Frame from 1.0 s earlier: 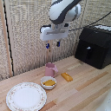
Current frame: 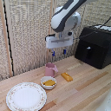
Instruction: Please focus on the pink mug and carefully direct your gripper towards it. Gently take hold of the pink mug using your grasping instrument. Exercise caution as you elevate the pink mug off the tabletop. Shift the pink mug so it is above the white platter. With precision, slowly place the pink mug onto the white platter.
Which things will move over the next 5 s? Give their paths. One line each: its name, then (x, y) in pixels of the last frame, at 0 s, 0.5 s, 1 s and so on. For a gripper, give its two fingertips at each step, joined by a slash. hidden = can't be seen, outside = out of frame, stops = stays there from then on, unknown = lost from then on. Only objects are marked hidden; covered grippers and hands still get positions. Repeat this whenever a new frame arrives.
pink mug: (51, 70) (51, 70) (51, 70) (51, 70) (51, 70) (50, 68) (47, 59) (45, 50) (40, 48) (32, 57) (27, 70)
gripper: (64, 53)/(55, 55) (63, 60)/(54, 61) (61, 66)/(52, 68) (60, 68)/(52, 70) (58, 68)/(54, 69) (55, 67)/(55, 67) (55, 56)/(55, 56) (53, 46)/(52, 46) (46, 46)/(46, 46) (39, 53)/(38, 53) (32, 65)/(31, 65)

